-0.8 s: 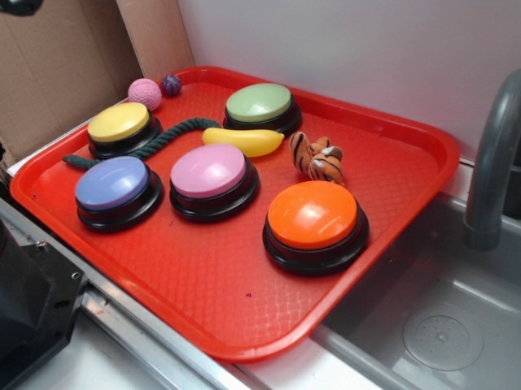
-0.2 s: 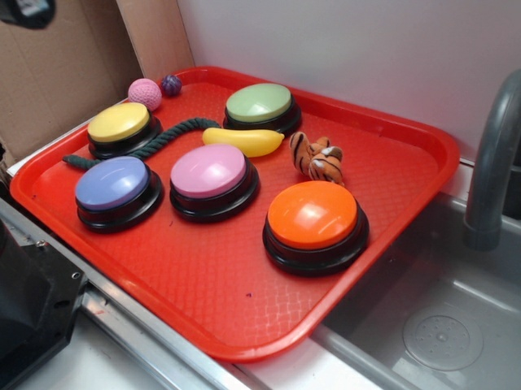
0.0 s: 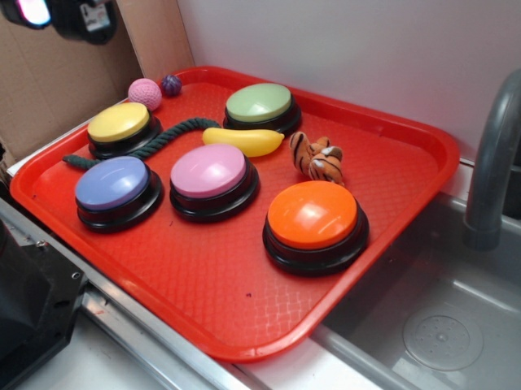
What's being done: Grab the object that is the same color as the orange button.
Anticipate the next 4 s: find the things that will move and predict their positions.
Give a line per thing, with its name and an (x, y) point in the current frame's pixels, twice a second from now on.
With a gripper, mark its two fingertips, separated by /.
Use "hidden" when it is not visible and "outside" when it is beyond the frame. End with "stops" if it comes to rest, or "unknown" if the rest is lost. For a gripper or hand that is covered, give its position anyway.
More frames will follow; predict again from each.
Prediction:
orange striped plush tiger: (317, 158) (317, 158) (317, 158) (317, 158) (324, 159) (337, 160) (303, 130) (213, 69) (141, 58)
robot's right gripper: (42, 31)/(90, 42) (114, 37)/(186, 30) (209, 75)/(286, 57) (275, 127)/(342, 105) (304, 167)/(366, 150) (319, 179)/(375, 164) (306, 157)/(349, 155) (221, 80)/(259, 83) (125, 66)/(157, 72)

